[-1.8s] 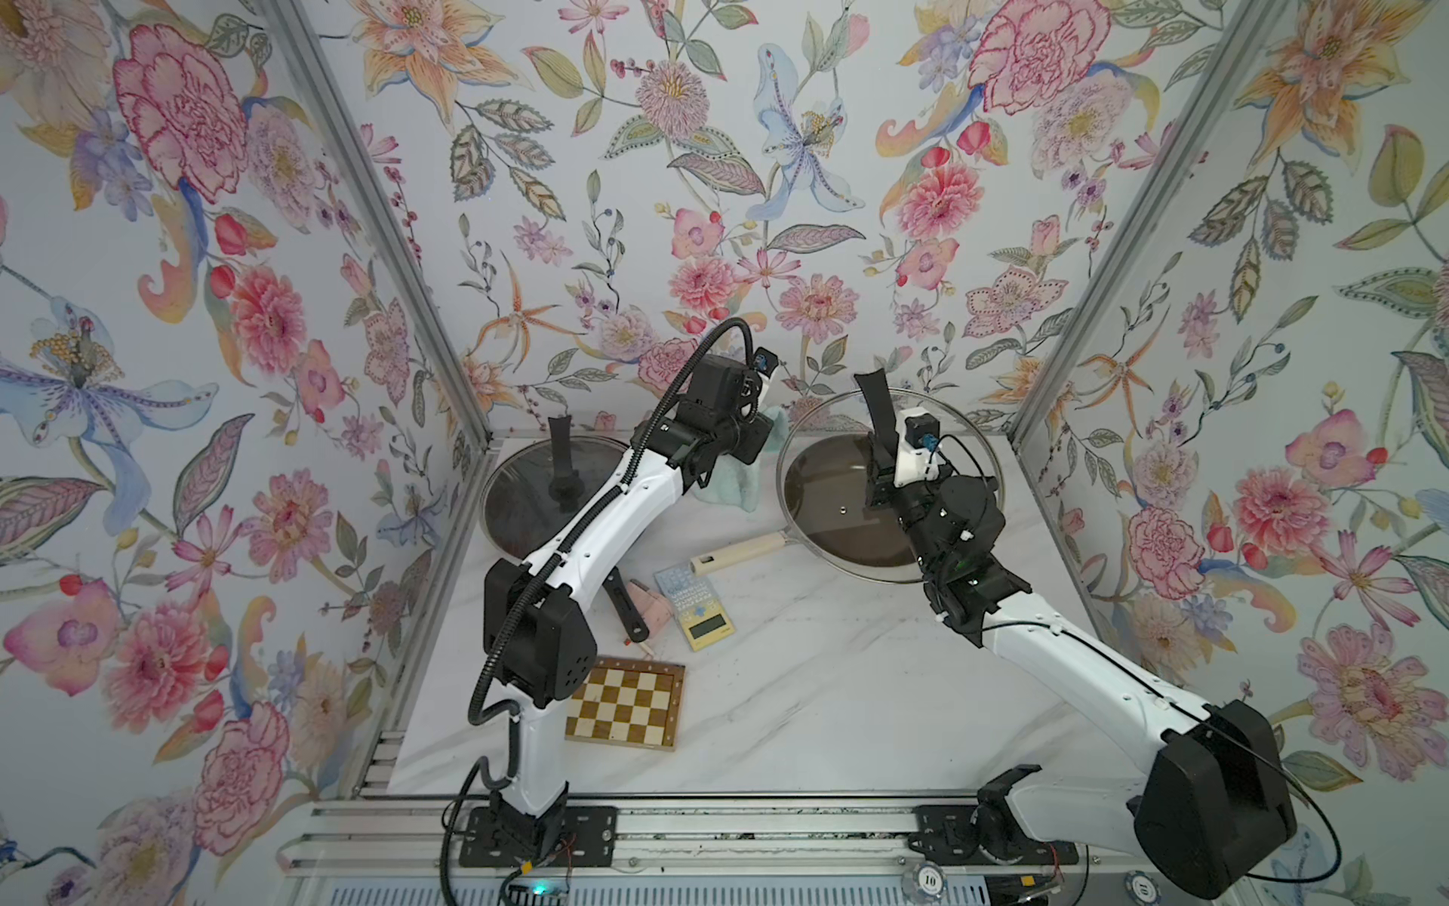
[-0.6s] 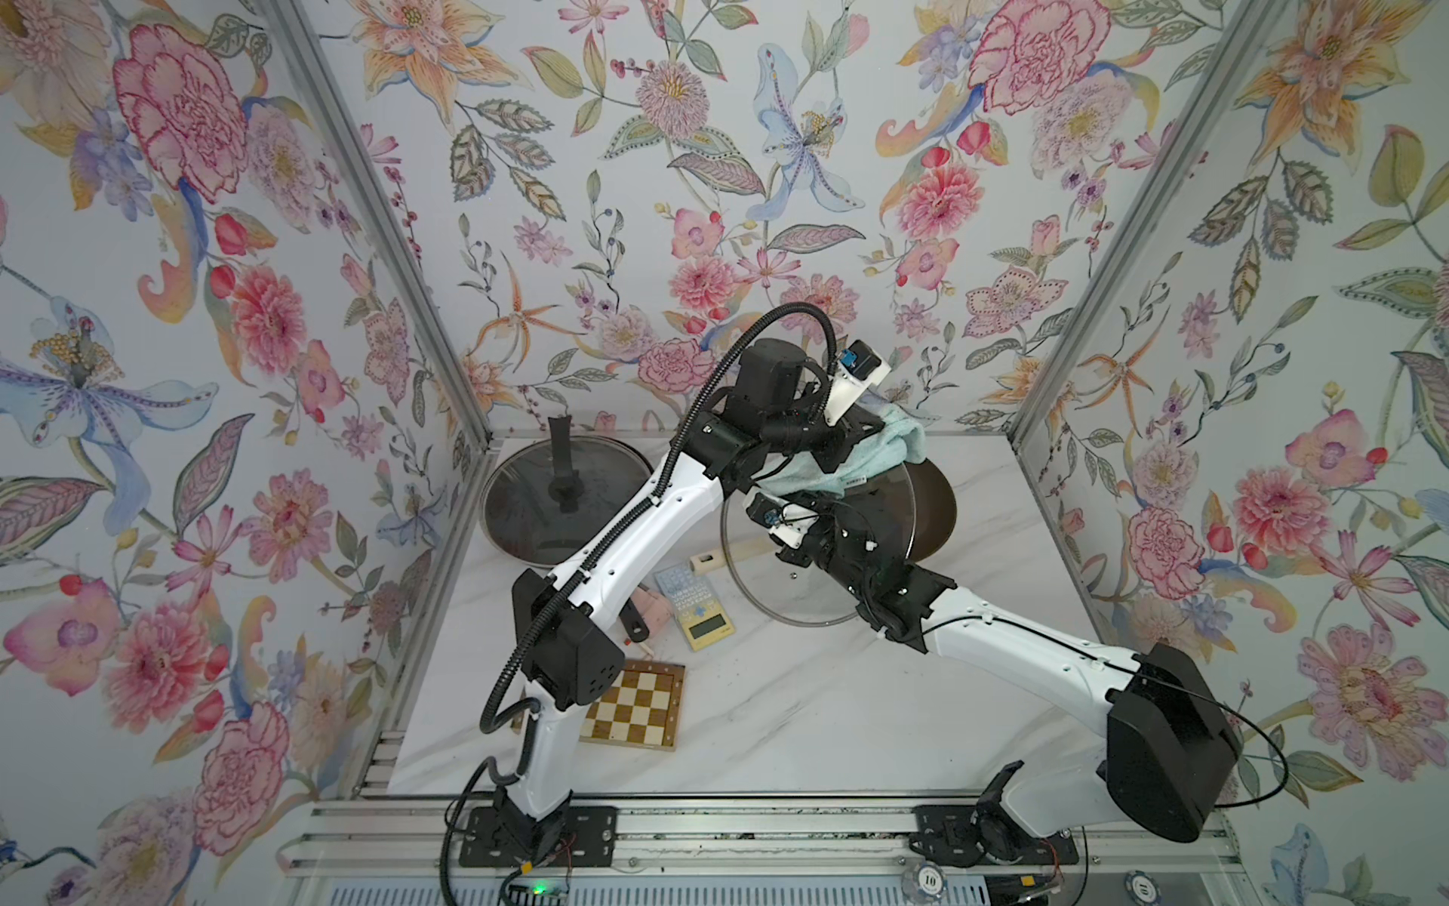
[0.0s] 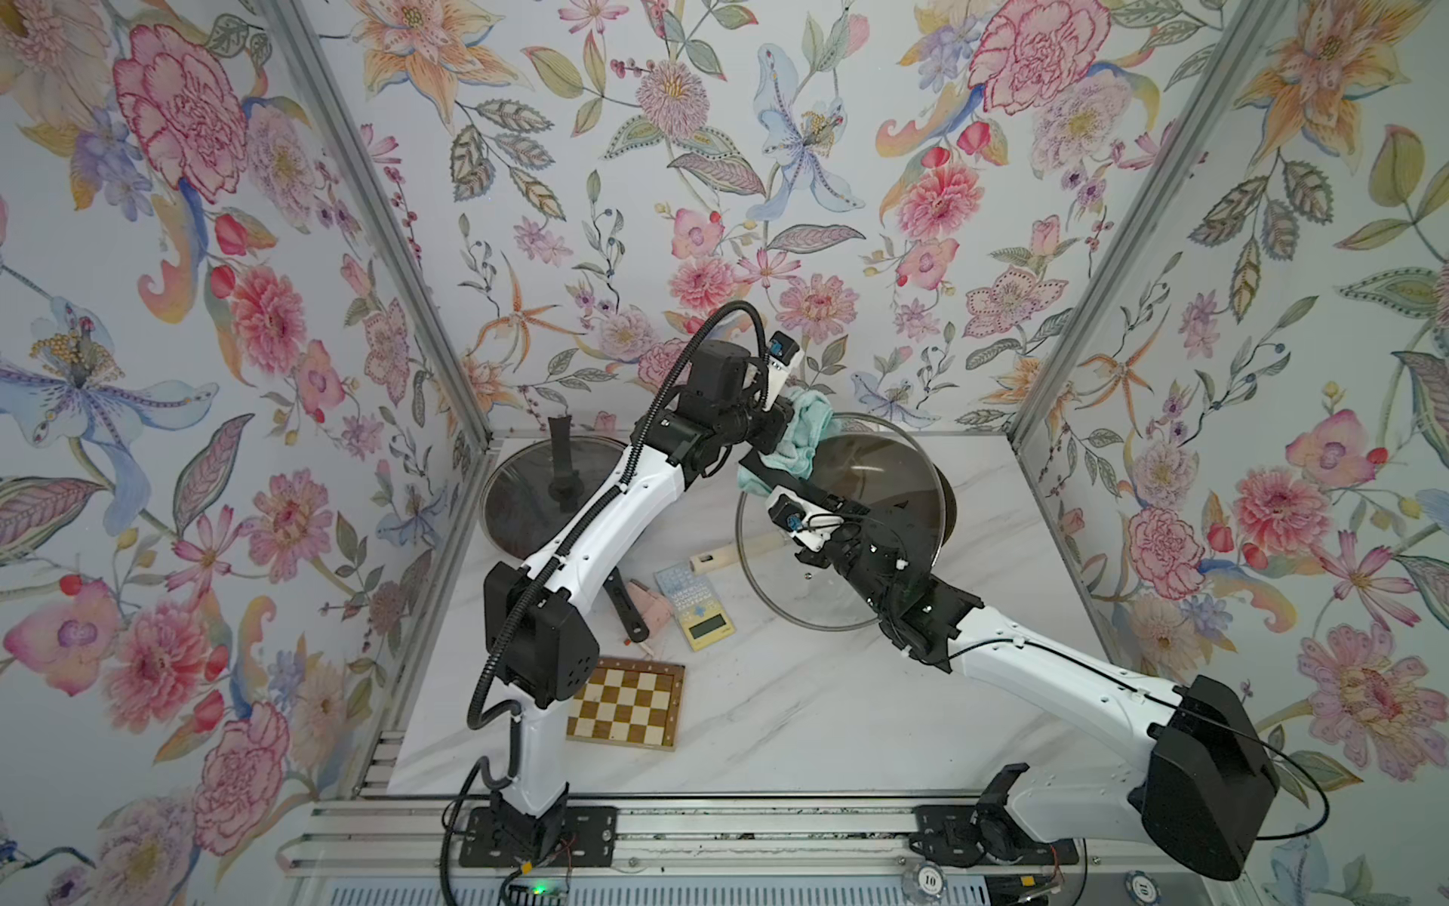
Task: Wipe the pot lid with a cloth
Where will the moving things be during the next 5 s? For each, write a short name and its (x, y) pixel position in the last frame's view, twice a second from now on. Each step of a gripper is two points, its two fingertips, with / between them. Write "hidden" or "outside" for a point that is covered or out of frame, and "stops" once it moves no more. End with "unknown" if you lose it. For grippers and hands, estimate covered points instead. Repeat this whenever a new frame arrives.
mint green cloth: (790, 439) (860, 437) (865, 442) (734, 387) (789, 392) (835, 398) (841, 408) (840, 423) (797, 419) (738, 410) (720, 432)
glass lid of brown pan: (840, 521) (844, 519) (829, 514) (860, 482) (850, 447) (846, 414) (866, 388) (890, 356) (887, 373) (878, 427) (872, 475)
robot's left gripper: (789, 405)/(790, 406) (866, 436)/(867, 438) (861, 420)/(862, 421) (747, 337)/(749, 337) (819, 424)/(821, 424) (813, 433)/(815, 434) (811, 445)/(812, 446) (807, 457)/(809, 458) (754, 415)/(755, 416) (696, 397)/(698, 397) (695, 396)/(697, 396)
robot's right gripper: (787, 496)/(802, 479) (793, 486)/(808, 469) (786, 479)/(801, 464) (863, 430)/(884, 434) (872, 411)/(880, 427) (882, 391)/(880, 407) (897, 364)/(893, 378) (938, 333)/(939, 346) (907, 336)/(925, 343) (875, 390)/(894, 391) (853, 449)/(870, 449)

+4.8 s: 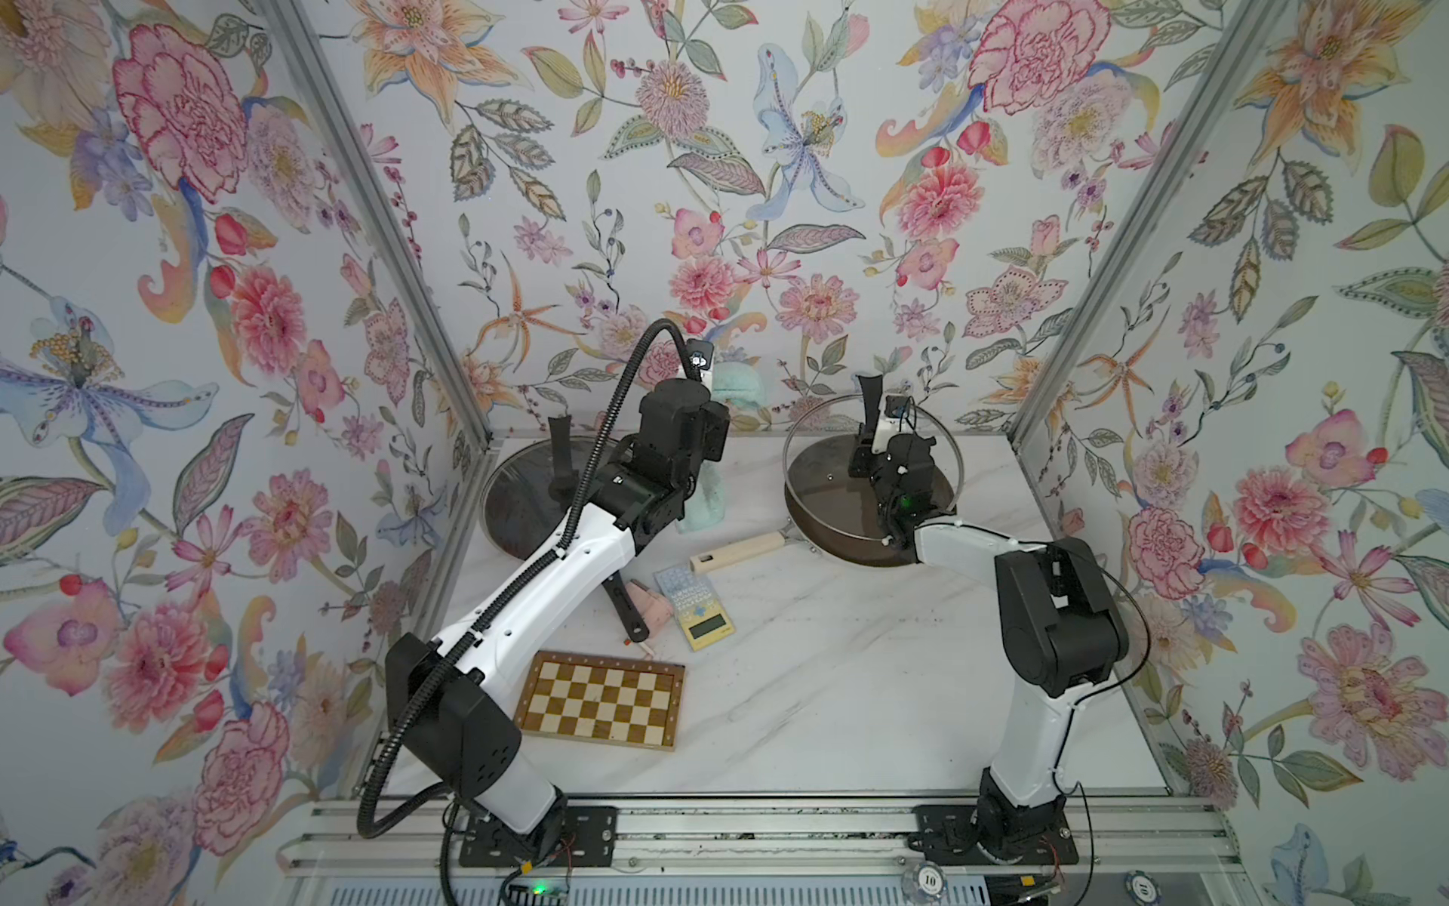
mint green cloth: (720, 430) (720, 434) (720, 437) (721, 439) (727, 443) (730, 441) (738, 437) (749, 440) (772, 455) (775, 472) (775, 471)
glass lid of brown pan: (874, 469) (870, 484) (868, 496) stops
robot's left gripper: (694, 396)/(696, 396) (695, 396)/(697, 397) (696, 397)/(698, 398) (698, 399)/(700, 400) (711, 407)/(712, 408) (713, 402)/(714, 403) (722, 399)/(724, 400) (740, 398)/(742, 398) (761, 412)/(763, 413) (781, 428)/(783, 429) (790, 424)/(791, 425)
robot's right gripper: (861, 424)/(879, 425) (855, 453)/(872, 454) (859, 456)/(876, 458) (861, 458)/(878, 459) (867, 460)/(885, 462) (864, 463)/(883, 464) (872, 432)/(927, 438) (822, 469)/(881, 461) (760, 524)/(807, 512) (843, 410)/(903, 390) (785, 452)/(832, 416)

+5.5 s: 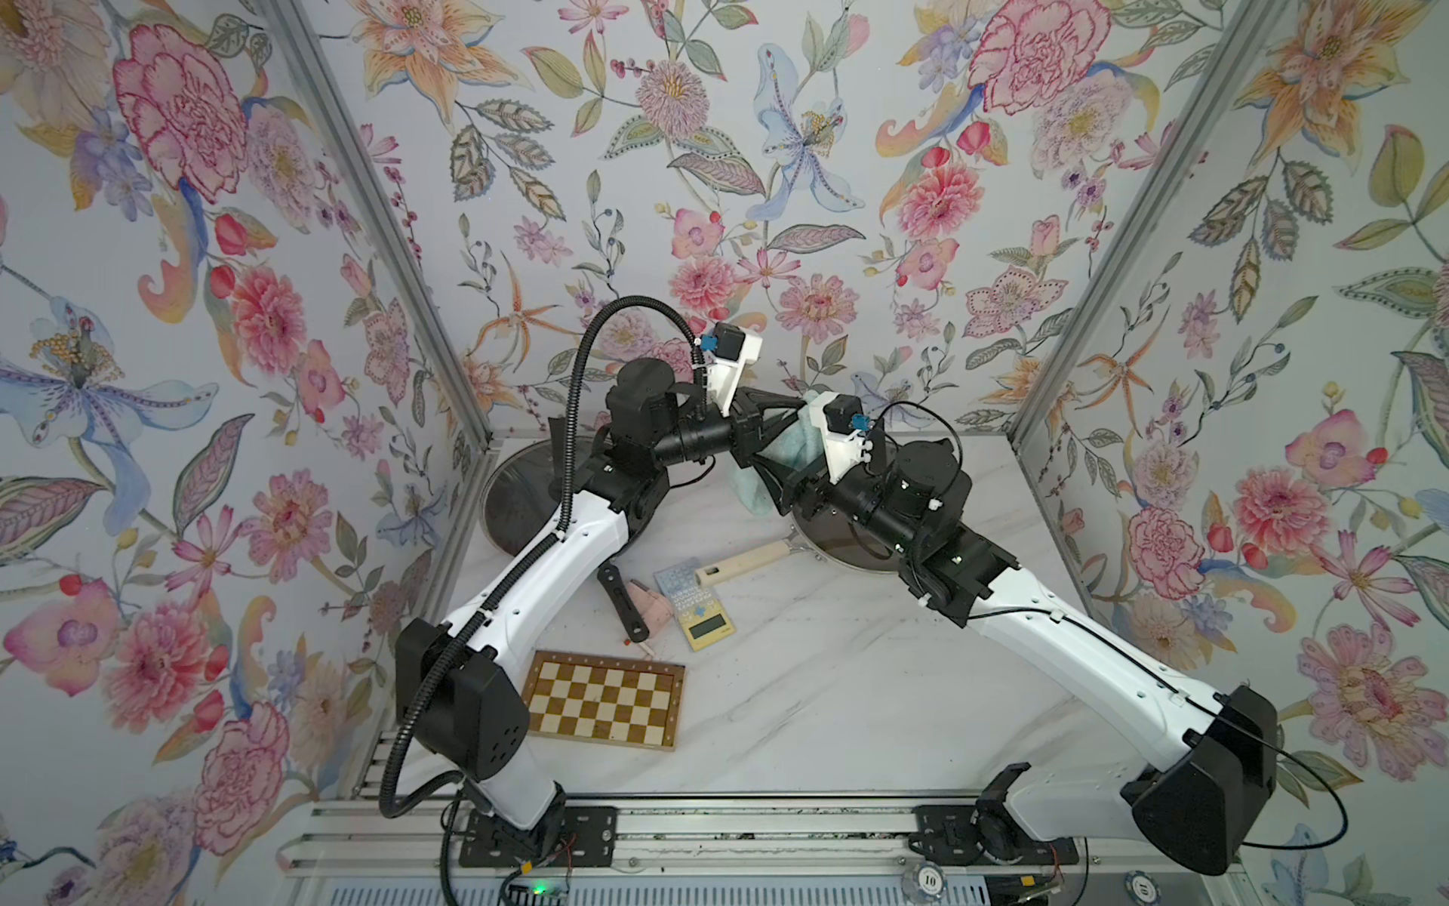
mint green cloth: (777, 460) (774, 453) (812, 420) (872, 444) (865, 458) (869, 460) (866, 462) (870, 463) (872, 467) (868, 466) (797, 464)
glass lid of black pan: (568, 498) (568, 498) (568, 498) (568, 498) (568, 498) (568, 498) (568, 498) (568, 498) (567, 499) (576, 486) (627, 442)
robot's left gripper: (805, 406)/(806, 407) (797, 407)/(798, 408) (639, 357)/(686, 369) (545, 438)/(601, 442) (518, 453)/(570, 452) (521, 453)/(564, 450) (527, 452)/(569, 450) (527, 476)/(579, 476) (550, 471)/(568, 470) (549, 468)/(568, 467) (610, 404)/(621, 397)
robot's right gripper: (753, 455)/(798, 420) (767, 419)/(778, 413) (828, 398)/(832, 397) (891, 422)/(896, 423) (887, 437)/(891, 437) (894, 440)/(900, 441) (890, 443)/(895, 444) (892, 445)/(897, 446) (897, 450)/(903, 451) (894, 458)/(899, 459) (808, 426)/(811, 426)

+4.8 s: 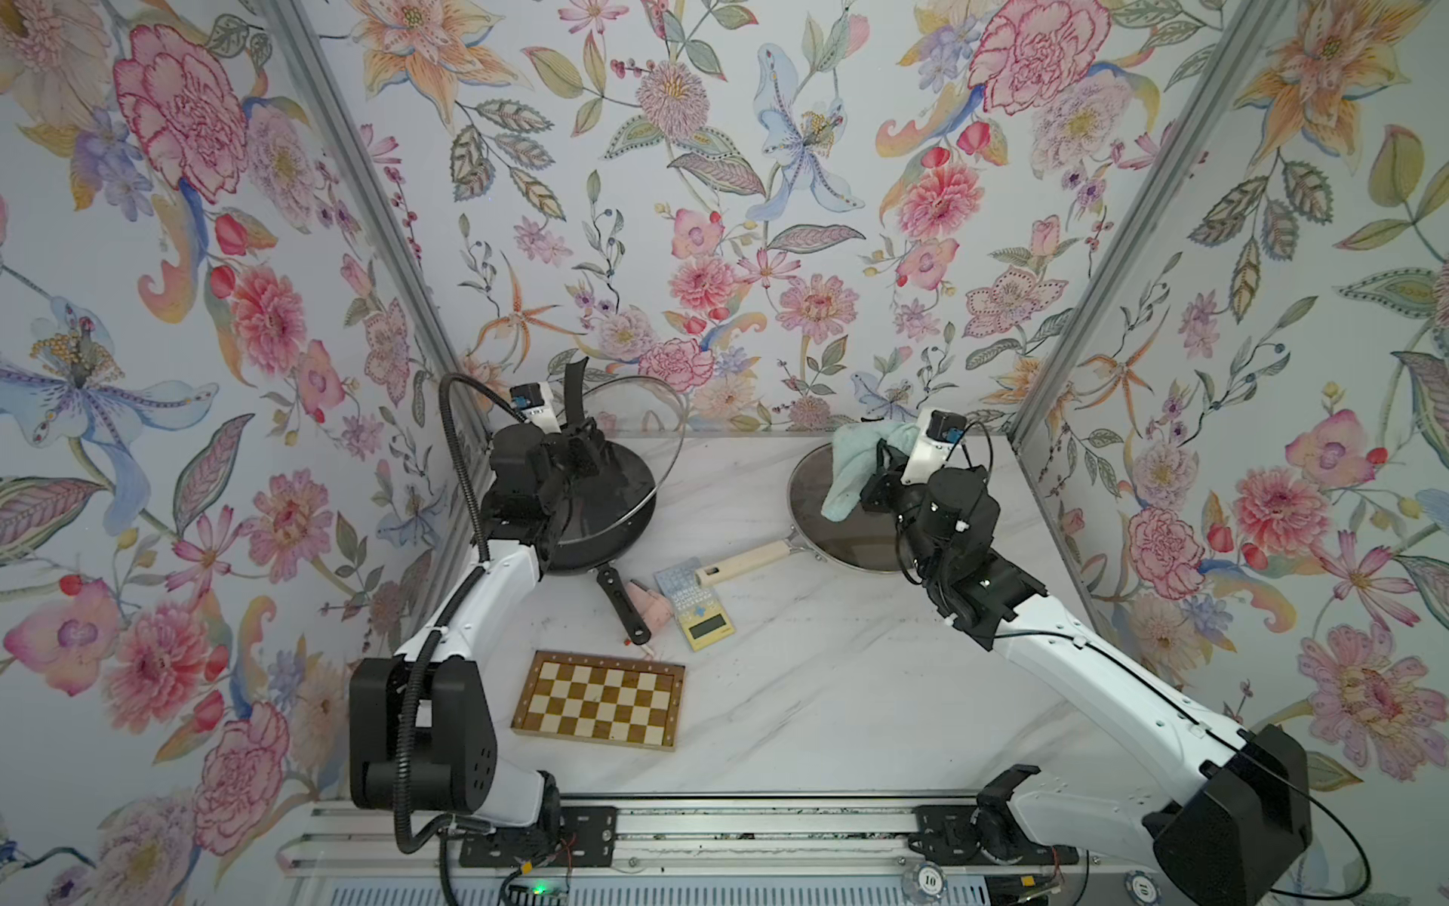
mint green cloth: (863, 462) (700, 467) (700, 433) (723, 423) (716, 424) (723, 408) (723, 400) (703, 405) (672, 424) (718, 428) (698, 399)
glass lid of black pan: (593, 460) (677, 414) (693, 418) (709, 404) (710, 391) (710, 393) (706, 391) (695, 383) (684, 371) (700, 396) (693, 379)
robot's left gripper: (577, 425)/(594, 421) (660, 388)/(662, 381) (697, 400)/(694, 392) (707, 386)/(704, 380) (699, 353)/(697, 350) (705, 363)/(702, 360) (692, 360)/(690, 356) (697, 362)/(694, 357) (677, 340)/(673, 336) (691, 363)/(687, 359) (690, 360)/(686, 355)
robot's right gripper: (878, 443)/(883, 444) (706, 440)/(709, 438) (677, 414)/(679, 412) (764, 347)/(766, 346) (673, 429)/(675, 427) (749, 350)/(752, 349) (691, 397)/(694, 396) (714, 360)/(717, 358) (655, 398)/(657, 396) (711, 401)/(713, 401) (716, 332)/(718, 331)

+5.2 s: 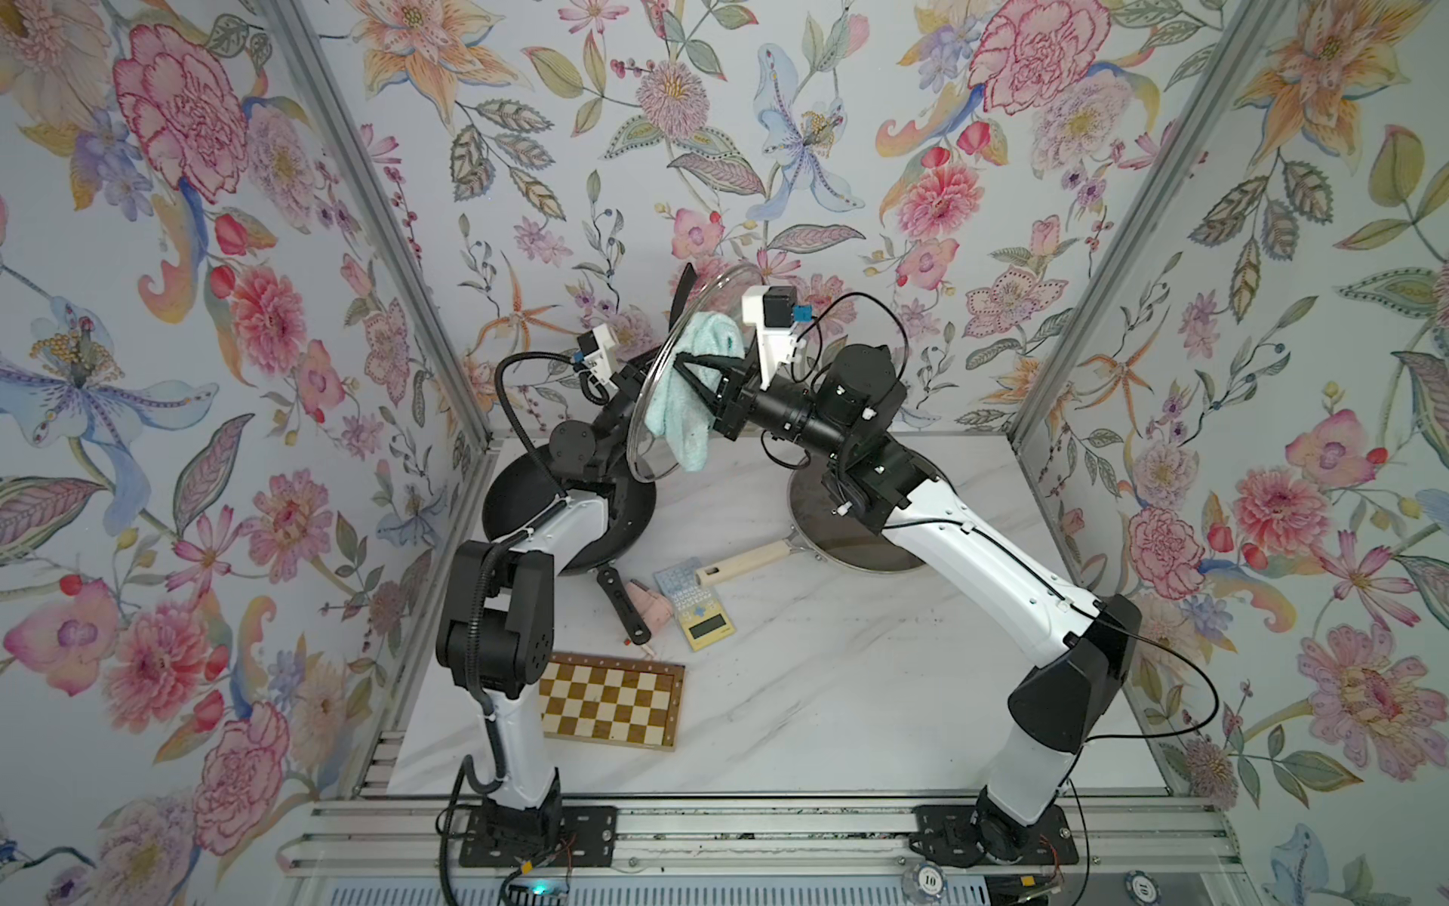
mint green cloth: (691, 387) (648, 439) (662, 458) (716, 408) (773, 379) (824, 414) (734, 470) (688, 502) (695, 494) (729, 463) (763, 432)
glass lid of black pan: (691, 371) (679, 353) (687, 366) (694, 386) (696, 402) (689, 421) (701, 421) (675, 407) (669, 425) (686, 445) (703, 465)
robot's left gripper: (691, 345)/(686, 339) (675, 315)/(668, 310) (681, 323)/(675, 318) (679, 350)/(675, 347) (679, 364)/(681, 358) (673, 372)/(682, 366) (679, 368)/(696, 368) (673, 359)/(695, 363) (666, 383)/(689, 389) (700, 409)/(721, 418) (707, 417)/(729, 426)
robot's right gripper: (670, 358)/(672, 355) (623, 420)/(625, 417) (645, 448)/(646, 447) (705, 379)/(707, 379) (748, 342)/(750, 341) (852, 396)/(856, 394) (713, 462)/(716, 460) (684, 464)/(687, 462) (716, 440)/(719, 438) (741, 367)/(744, 366) (765, 402)/(768, 401)

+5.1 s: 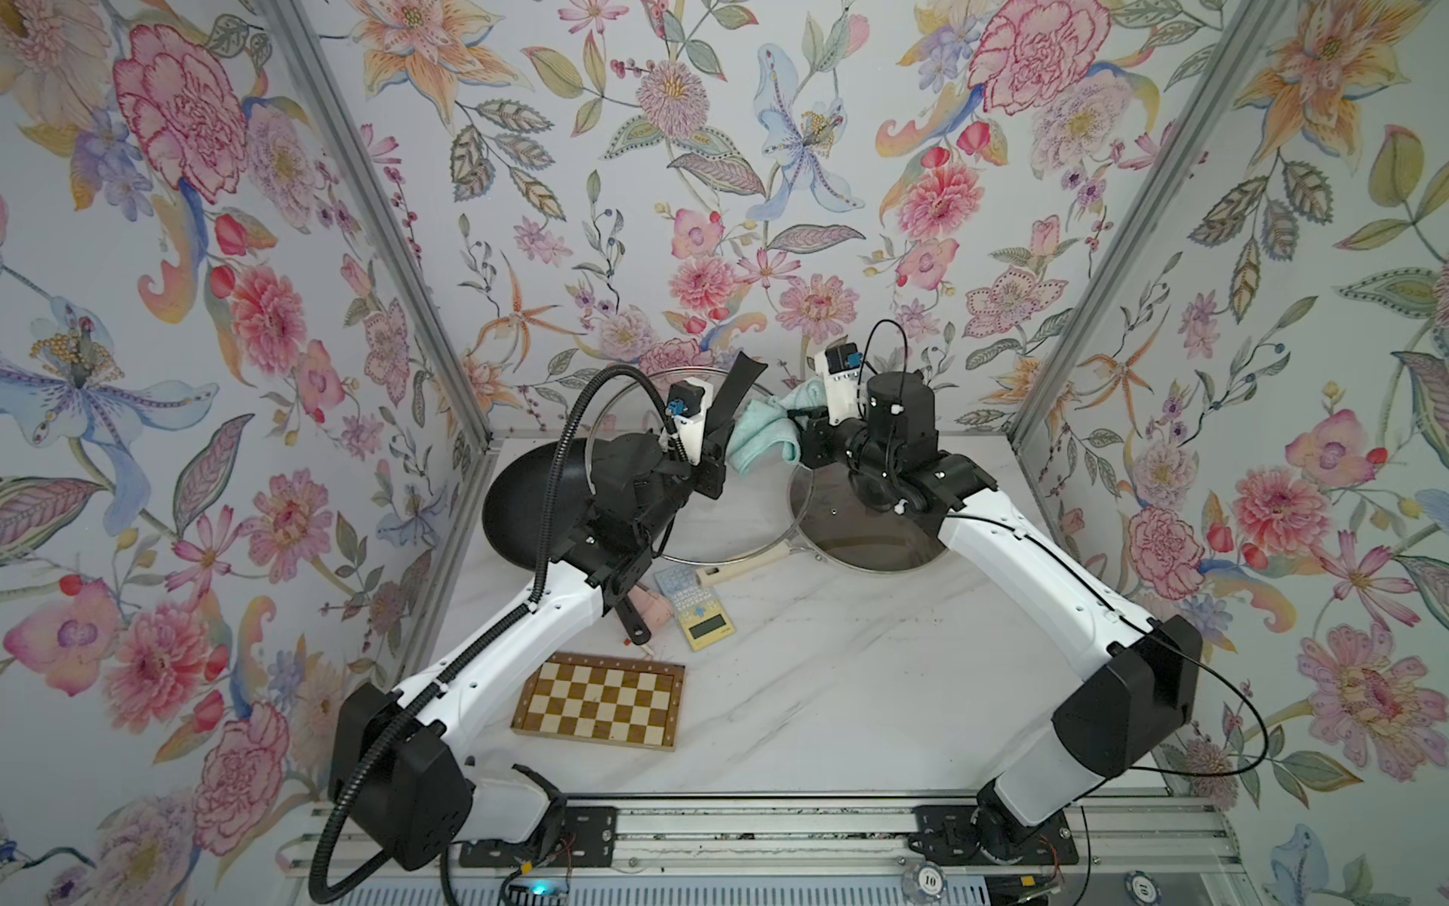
mint green cloth: (770, 426) (700, 503) (770, 424) (773, 422) (757, 487) (794, 476) (807, 439) (793, 400) (890, 414) (919, 414) (865, 414)
glass lid of black pan: (706, 469) (697, 439) (704, 435) (728, 463) (743, 454) (737, 439) (737, 445) (742, 465) (789, 480) (815, 496) (815, 521)
robot's left gripper: (710, 412)/(731, 420) (701, 382)/(723, 389) (709, 385)/(730, 393) (734, 410)/(753, 419) (754, 389)/(773, 399) (746, 379)/(766, 388) (741, 383)/(761, 394) (760, 416)/(777, 428) (824, 420)/(834, 440) (845, 454)/(849, 475) (854, 505)/(855, 527)
robot's right gripper: (786, 416)/(790, 415) (712, 484)/(716, 482) (782, 409)/(786, 408) (770, 392)/(773, 391) (797, 469)/(800, 468) (800, 481)/(803, 481) (819, 393)/(822, 393) (789, 377)/(792, 377) (926, 401)/(929, 401) (958, 387)/(961, 387) (829, 426)/(831, 425)

